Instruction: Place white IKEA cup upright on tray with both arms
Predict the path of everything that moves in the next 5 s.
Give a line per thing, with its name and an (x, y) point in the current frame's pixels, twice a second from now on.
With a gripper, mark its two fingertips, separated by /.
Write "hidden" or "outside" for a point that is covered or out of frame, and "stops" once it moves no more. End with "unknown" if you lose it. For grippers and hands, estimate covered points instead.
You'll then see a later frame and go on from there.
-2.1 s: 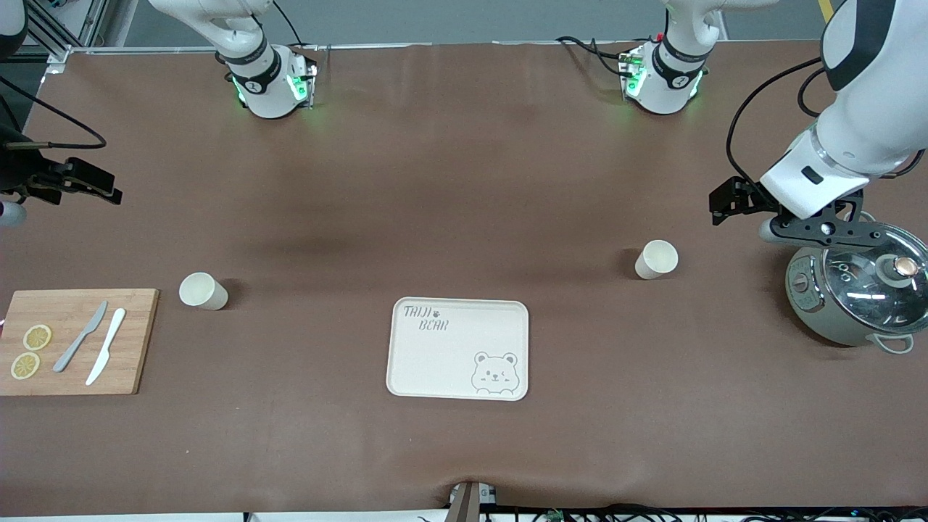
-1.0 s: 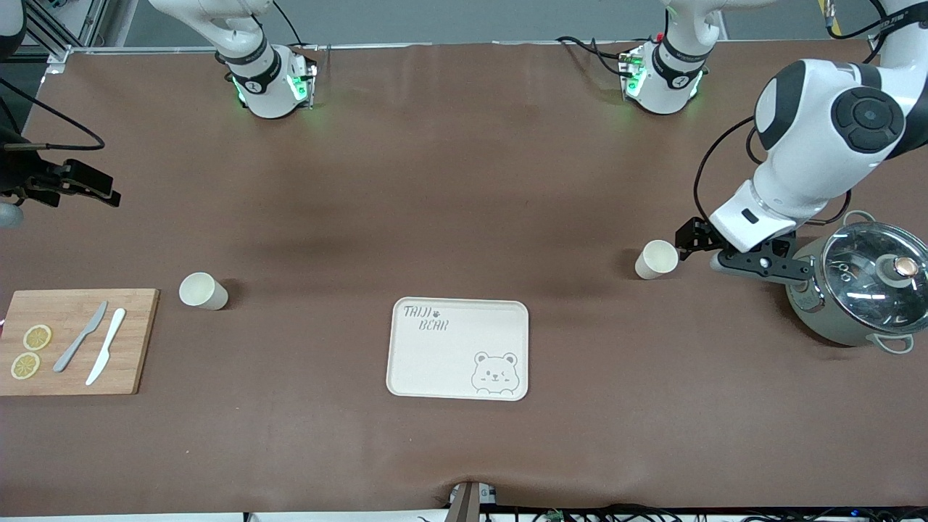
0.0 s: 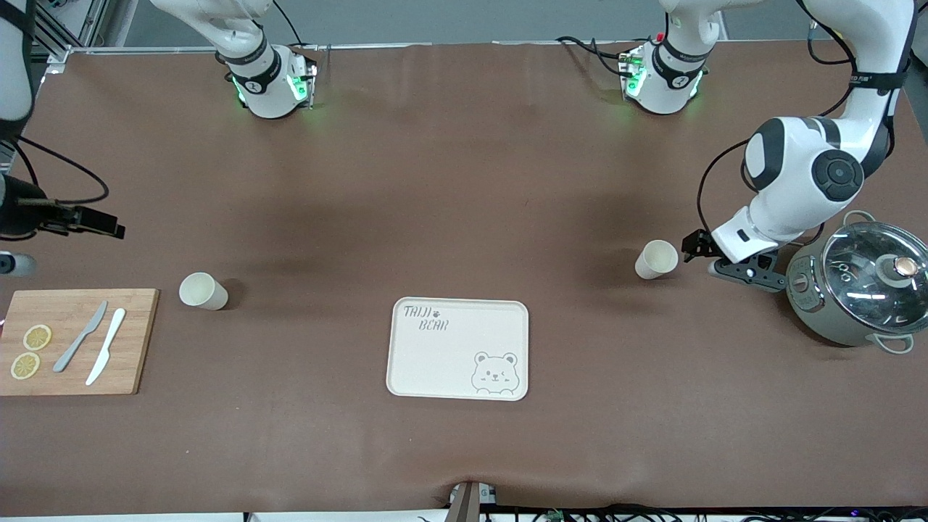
robot's left gripper: (686, 259)/(727, 270) (678, 262)/(717, 272) (658, 263)/(696, 273) (650, 264)/(688, 273) (651, 261)/(689, 270) (656, 256)/(694, 264) (663, 250)/(701, 258) (661, 253)/(699, 260) (656, 256)/(693, 263) (664, 261)/(681, 264) (672, 264)/(673, 264)
robot's right gripper: (71, 231)/(122, 234) (93, 248)/(140, 252) (102, 257)/(147, 261) (115, 274)/(158, 278) (127, 279)/(167, 284) (141, 281)/(180, 286) (152, 284)/(189, 289) (157, 283)/(194, 288) (162, 287)/(197, 292) (177, 286)/(197, 289) (188, 288)/(190, 288)

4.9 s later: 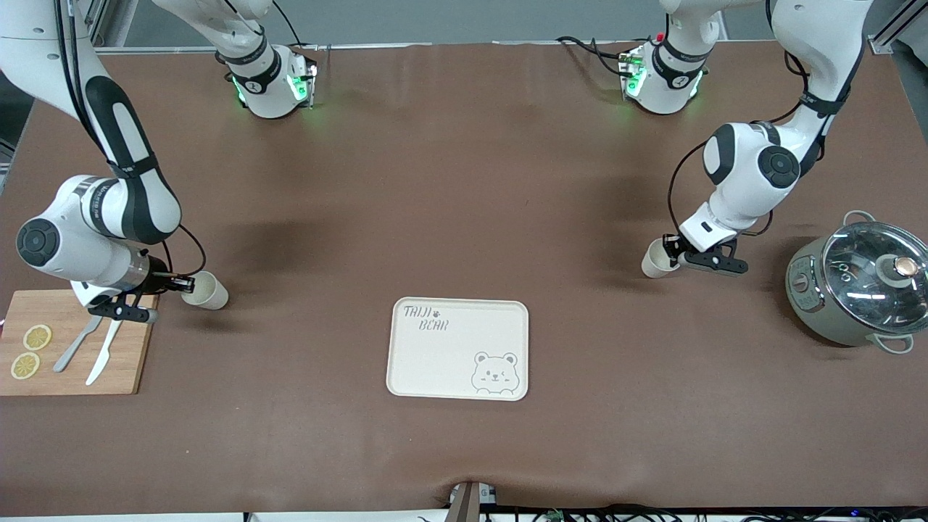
white cup: (204, 290) (203, 289) (194, 286) (184, 283) (176, 280) (185, 281) (224, 286) (261, 290) (302, 298) (338, 308) (370, 315)
white cup: (663, 258) (659, 267) (603, 273) (548, 280) (495, 287) (500, 307) (503, 317) (501, 319) stops
robot's left gripper: (672, 263)/(673, 264) (670, 272)/(671, 272) (631, 279)/(633, 279) (563, 278)/(565, 278) (506, 294)/(508, 294) (513, 315)/(514, 315) (515, 321)/(516, 322) (513, 324)/(514, 324) (507, 327)/(508, 327) (509, 329)/(511, 329) (502, 329)/(525, 331)
robot's right gripper: (188, 288)/(190, 288) (187, 286)/(188, 286) (173, 282)/(174, 282) (166, 279)/(167, 279) (155, 278)/(157, 278) (164, 278)/(165, 278) (208, 281)/(209, 281) (243, 282)/(245, 282) (287, 290)/(288, 291) (329, 295)/(330, 296) (363, 302)/(364, 304)

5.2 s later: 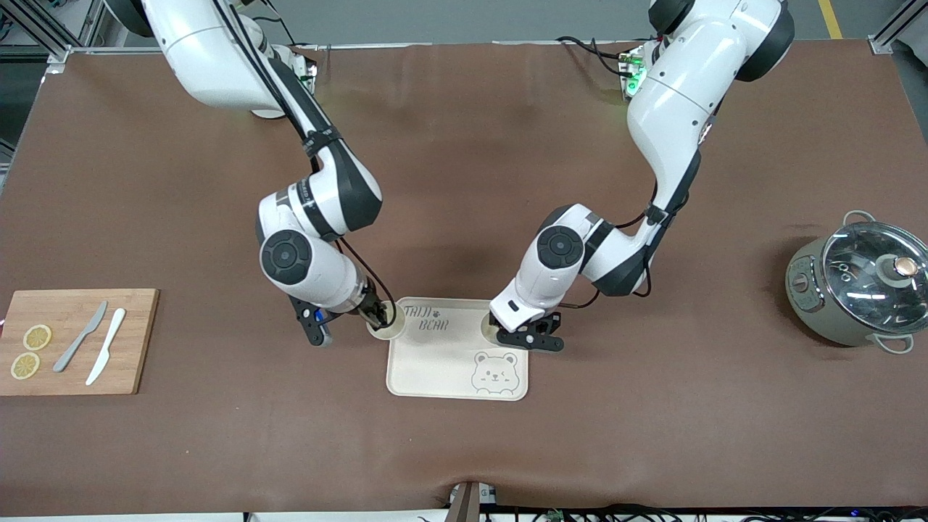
white cup: (384, 319) (398, 322) (407, 324) stops
robot's left gripper: (500, 328)/(529, 333) (498, 328)/(537, 335) (498, 331)/(538, 337) (507, 327)/(549, 332) (521, 310)/(565, 313) (541, 301)/(587, 306) (623, 304)/(675, 310) (679, 307)/(733, 312) (704, 274)/(759, 277) (706, 249)/(759, 251) (723, 235)/(774, 242)
robot's right gripper: (380, 306)/(381, 307) (395, 312)/(395, 313) (403, 312)/(403, 313) (405, 313)/(406, 315) (399, 304)/(410, 326) (372, 285)/(390, 322) (305, 279)/(322, 322) (228, 255)/(259, 293) (151, 255)/(193, 280) (109, 236)/(154, 257) (79, 211)/(131, 224)

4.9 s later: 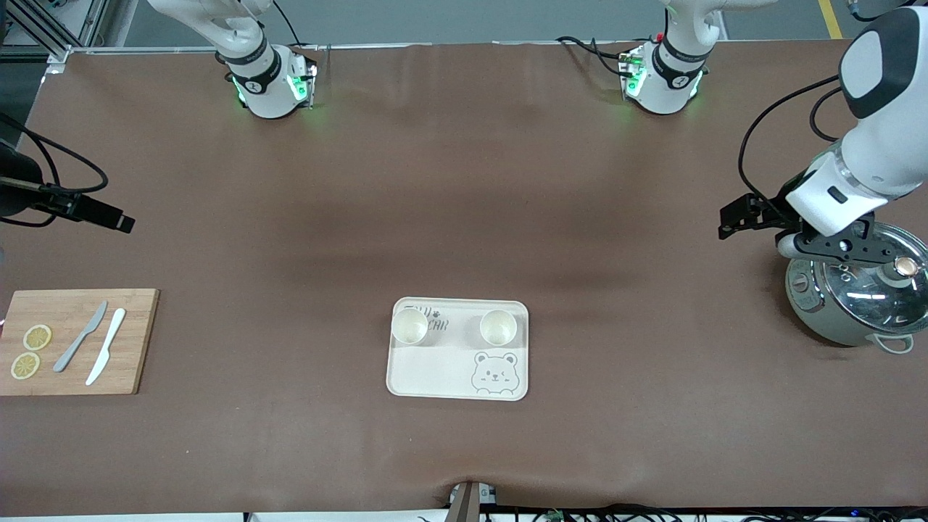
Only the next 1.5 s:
robot's left gripper: (720, 236)/(772, 243) (734, 236)/(786, 244) (747, 236)/(804, 245) (753, 236)/(810, 245)
robot's right gripper: (80, 211)/(131, 226) (76, 198)/(131, 207) (58, 191)/(115, 195) (49, 179)/(107, 183)

